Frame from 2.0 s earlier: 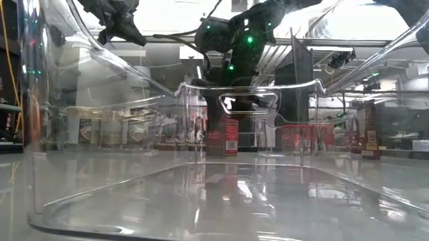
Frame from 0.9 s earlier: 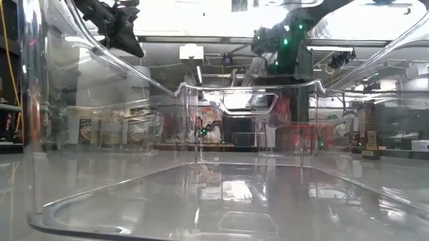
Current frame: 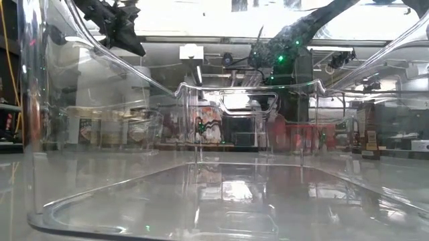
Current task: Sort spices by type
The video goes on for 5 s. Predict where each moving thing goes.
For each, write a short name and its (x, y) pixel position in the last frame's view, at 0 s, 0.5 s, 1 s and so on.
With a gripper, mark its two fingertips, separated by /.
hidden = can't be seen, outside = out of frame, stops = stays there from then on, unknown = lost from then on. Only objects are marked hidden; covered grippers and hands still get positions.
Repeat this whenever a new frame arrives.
robot's right gripper: (265, 122)/(280, 122) (266, 119)/(281, 120) (282, 118)/(283, 118) (282, 127)/(282, 127) (268, 112)/(268, 112) (264, 120)/(264, 120) (267, 129)/(267, 129) (267, 117)/(267, 117) (303, 117)/(303, 117) (296, 129)/(296, 129) (315, 121)/(315, 121)

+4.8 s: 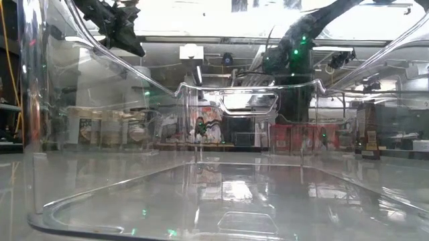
shiny orange seasoning packet: (366, 130) (366, 130) (366, 130) (366, 130) (366, 130) (366, 130) (366, 130) (366, 130) (364, 131) (345, 149) (340, 154)
robot's left gripper: (144, 56)/(144, 55) (144, 56)/(144, 56) (144, 55)/(144, 55) (144, 56)/(144, 56) (144, 56)/(144, 56) (144, 56)/(144, 56) (144, 56)/(144, 56) (145, 55)/(145, 55) (139, 59)/(139, 59) (138, 70)/(138, 70) (144, 86)/(144, 86)
robot's right gripper: (301, 123)/(301, 123) (316, 123)/(316, 123) (311, 124)/(311, 124) (327, 122)/(327, 122) (329, 135)/(329, 135) (327, 120)/(327, 120) (357, 91)/(362, 91) (355, 99)/(379, 98) (351, 119)/(367, 117) (290, 58)/(290, 58) (318, 51)/(320, 53)

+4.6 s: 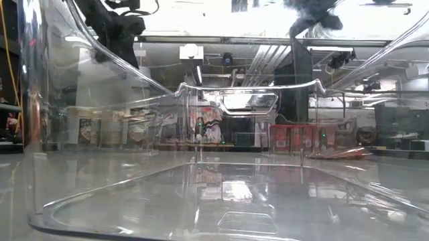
shiny orange seasoning packet: (340, 153) (340, 154) (339, 154) (338, 155) (340, 153) (337, 129) (287, 49) (260, 50) (249, 104) (238, 159) (235, 172)
robot's left gripper: (139, 73)/(139, 73) (148, 86)/(148, 86) (154, 82)/(154, 82) (154, 81)/(154, 81) (154, 81)/(154, 81) (146, 84)/(146, 84) (134, 82)/(134, 82) (135, 83)/(135, 83) (135, 83)/(135, 83) (140, 80)/(140, 80) (140, 77)/(140, 77)
robot's right gripper: (288, 40)/(288, 41) (325, 70)/(330, 72) (351, 143)/(378, 142) (333, 147)/(358, 150) (341, 156)/(349, 156) (333, 129)/(334, 129) (269, 32)/(269, 34) (251, 44)/(251, 48) (259, 84)/(260, 101) (284, 96)/(281, 98) (298, 129)/(298, 129)

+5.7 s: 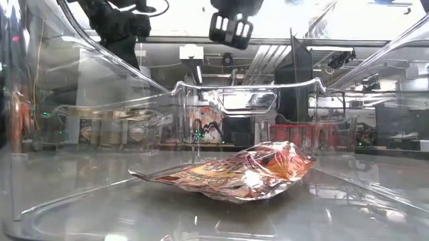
shiny orange seasoning packet: (234, 173) (234, 173) (234, 173) (236, 171) (212, 164) (208, 160) stops
large clear plastic bin: (237, 125) (237, 125) (237, 125) (249, 123) (246, 118) (243, 116) stops
robot's left gripper: (140, 77)/(140, 77) (149, 76)/(149, 76) stops
robot's right gripper: (229, 16)/(229, 16) (276, 17)/(276, 17) (271, 136)/(271, 136) (271, 178)/(271, 178) (234, 166)/(234, 166) (220, 145)/(220, 145) (307, 27)/(310, 29) outside outside outside outside

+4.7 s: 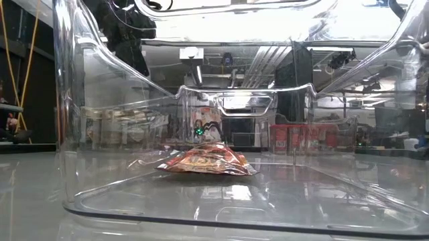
orange seasoning pouch: hidden hidden hidden (236, 9) (224, 18) (220, 92) (220, 157) (221, 169) stops
robot's left gripper: (149, 76)/(149, 76) (149, 76)/(149, 76) (132, 81)/(132, 81) (114, 64)/(114, 64) (111, 56)/(111, 56) (111, 56)/(111, 56) (110, 55)/(110, 55) (101, 30)/(100, 29) (5, 46)/(8, 29) outside outside
robot's right gripper: outside outside outside (254, 16)/(253, 22) (237, 26)/(234, 35) (243, 33)/(235, 61) (217, 46)/(211, 70) (247, 36)/(245, 52) (260, 52)/(265, 57) (260, 52)/(265, 57) (274, 54)/(276, 56)

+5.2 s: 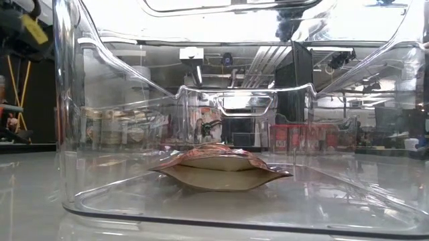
orange seasoning pouch: hidden hidden hidden (99, 118) (99, 118) (99, 118) (98, 119) (96, 121) (100, 78) (136, 21) (182, 21)
robot's left gripper: outside (101, 38)/(101, 38) (122, 31)/(122, 31) (99, 25)/outside (111, 62)/(124, 42) (97, 69)/(114, 50) (90, 100)/(107, 89) (85, 133)/(101, 125) (89, 130)/(89, 129) (118, 4)/(116, 1) (207, 3)/outside
robot's right gripper: (279, 39)/(283, 45) outside outside outside outside outside outside outside outside outside outside

